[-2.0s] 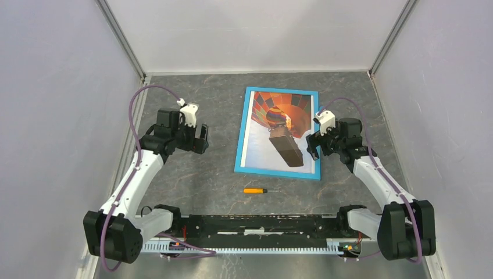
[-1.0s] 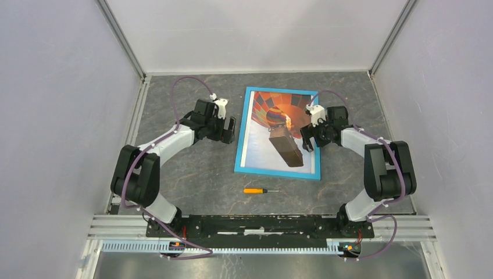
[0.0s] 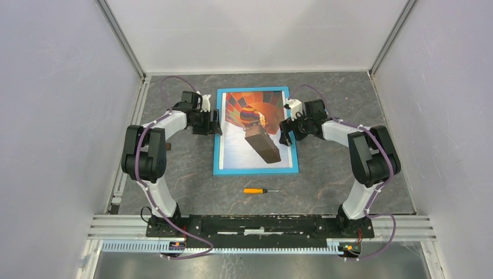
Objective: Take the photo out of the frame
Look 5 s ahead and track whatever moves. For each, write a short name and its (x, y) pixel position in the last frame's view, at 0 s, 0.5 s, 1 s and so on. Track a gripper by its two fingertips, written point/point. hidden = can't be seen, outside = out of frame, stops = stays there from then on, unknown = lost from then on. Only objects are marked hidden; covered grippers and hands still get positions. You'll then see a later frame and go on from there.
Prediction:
robot's left gripper: (208, 133)/(222, 134) (216, 120)/(231, 132) (246, 148)/(251, 168) (260, 157)/(262, 175) (263, 161)/(264, 175) (262, 165)/(263, 177) (263, 170)/(263, 171) (263, 167)/(263, 168) (264, 167)/(264, 168) (263, 167)/(263, 168) (261, 149)/(264, 168)
robot's right gripper: (280, 141)/(293, 132) (285, 142)/(297, 135) (297, 143)/(310, 138) (296, 146)/(309, 142) (294, 151)/(305, 148) (292, 153)/(301, 151) (291, 152)/(300, 151) (288, 157)/(293, 158) (281, 160)/(284, 163) (280, 156)/(280, 159) (279, 154)/(279, 156)

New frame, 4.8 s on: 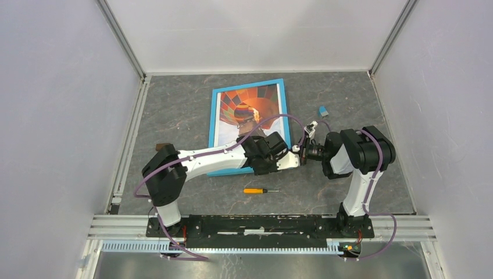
blue picture frame with balloon photo: (249, 126) (247, 124) (246, 109) (240, 72) (263, 82) (257, 94) (253, 107) (258, 119) (260, 126) stops
robot's left gripper: (262, 161)/(263, 171) (240, 116)/(252, 137) (212, 116)/(228, 133) (196, 111)/(214, 117) (188, 95)/(207, 102) (186, 99)/(205, 105) (182, 100)/(202, 105) (186, 122)/(205, 127) (186, 127)/(205, 133) (189, 122)/(207, 127) (204, 125)/(219, 130)
robot's right gripper: (279, 156)/(279, 158) (279, 150)/(280, 152) (282, 129)/(284, 130) (284, 99)/(287, 97) (292, 91)/(295, 87) (273, 107)/(275, 102) (277, 135)/(278, 130) (282, 152)/(283, 146) (286, 172)/(287, 153) (289, 155)/(300, 136) (300, 158)/(315, 149)

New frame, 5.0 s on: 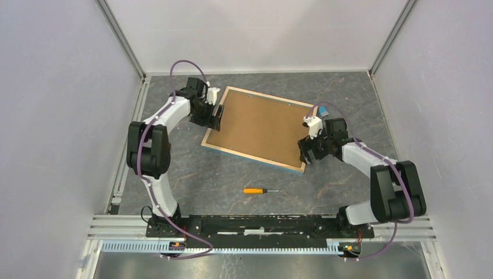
orange-handled screwdriver: (260, 190) (260, 190) (260, 190) (260, 190) (260, 190) (260, 189) (253, 159) (246, 146) (242, 145) (238, 143) (229, 137)
robot's left gripper: (204, 125)/(219, 129) (202, 142)/(210, 145) (195, 138)/(209, 147) (195, 135)/(210, 147) (195, 136)/(210, 148) (197, 137)/(212, 148) (208, 139)/(221, 147) (224, 140)/(231, 143) (232, 145)/(236, 144) (234, 143)/(236, 143) (228, 139)/(230, 138)
robot's right gripper: (300, 158)/(315, 149) (295, 150)/(307, 142) (293, 152)/(305, 143) (283, 174)/(285, 156) (278, 194)/(276, 182) (271, 192)/(271, 190) (265, 165)/(265, 165) (255, 148)/(255, 148) (248, 147)/(248, 147) (246, 146)/(246, 146) (246, 154)/(249, 135)

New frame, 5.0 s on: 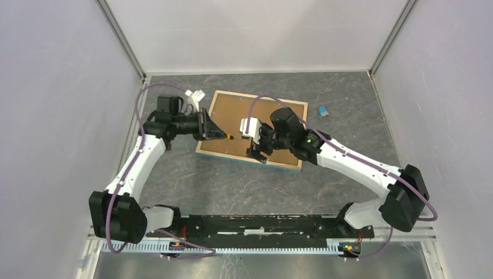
blue picture frame with balloon photo: (255, 129) (255, 129) (255, 129) (255, 131) (255, 131) (255, 131) (257, 136) (260, 143) stops
orange-handled screwdriver: (228, 136) (196, 120) (190, 116) (188, 119) (187, 124) (186, 122) (188, 126) (191, 132) (202, 134) (209, 134) (210, 132)
robot's left gripper: (224, 135)/(226, 135) (194, 121)/(197, 120) (188, 116)/(191, 115) (186, 119)/(189, 119) (185, 124)/(188, 125) (184, 121)/(187, 121) (183, 122)/(187, 122) (186, 130)/(189, 132) (201, 133)/(204, 136) (209, 133)/(211, 135) (209, 131)/(212, 133)
robot's right gripper: (246, 155)/(249, 136) (240, 162)/(242, 148) (236, 163)/(238, 151) (244, 167)/(244, 164) (256, 184)/(255, 173) (236, 163)/(238, 147) (241, 165)/(241, 161) (252, 181)/(252, 176) (263, 188)/(262, 173) (264, 187)/(263, 173) (261, 183)/(261, 174)

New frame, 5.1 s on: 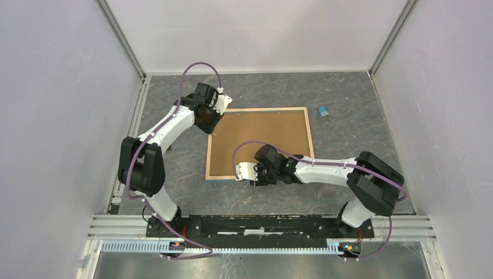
blue picture frame with balloon photo: (260, 143) (260, 143) (260, 143) (260, 143) (260, 143) (260, 143) (260, 143) (260, 143) (258, 143) (250, 142) (249, 142)
orange-handled screwdriver: (210, 131) (211, 129) (212, 129) (212, 128) (214, 129) (216, 130) (220, 118) (221, 117) (221, 117) (220, 117) (223, 111)
robot's left gripper: (209, 129)/(212, 131) (209, 127)/(212, 129) (211, 126)/(214, 128) (213, 126)/(215, 128) (217, 127)/(219, 130) (218, 129)/(221, 131) (222, 116)/(225, 118) (223, 115)/(226, 117) (224, 115)/(226, 117) (223, 116)/(225, 118) (225, 107)/(228, 108)
robot's right gripper: (261, 182)/(260, 174) (260, 180)/(259, 176) (260, 180)/(259, 176) (260, 180)/(259, 176) (260, 180)/(259, 176) (261, 182)/(261, 171) (290, 140)/(299, 131) (301, 140)/(310, 134) (302, 136)/(308, 132) (292, 134)/(297, 129) (290, 136)/(299, 129)

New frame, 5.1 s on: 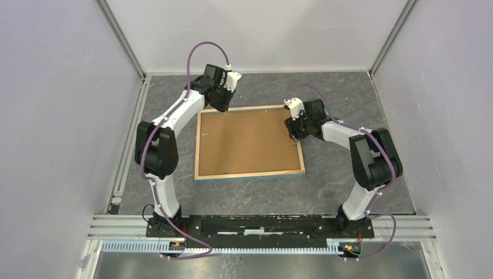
orange-handled screwdriver: (223, 109) (223, 109) (223, 109) (224, 108) (225, 108) (225, 109) (225, 110) (222, 110) (221, 112) (219, 115) (207, 114)
robot's left gripper: (225, 107)/(228, 109) (225, 107)/(227, 109) (222, 107)/(225, 108) (225, 107)/(228, 108) (226, 105)/(229, 106) (226, 105)/(228, 107) (225, 108)/(228, 110) (220, 107)/(223, 109) (221, 111)/(224, 113) (220, 114)/(223, 116) (208, 115)/(211, 117)
robot's right gripper: (290, 136)/(299, 129) (292, 136)/(300, 130) (292, 136)/(300, 130) (291, 136)/(300, 130) (291, 136)/(300, 130) (291, 136)/(299, 130) (292, 136)/(299, 130) (292, 136)/(299, 130) (292, 136)/(299, 130) (292, 137)/(302, 130) (292, 155)/(300, 145)

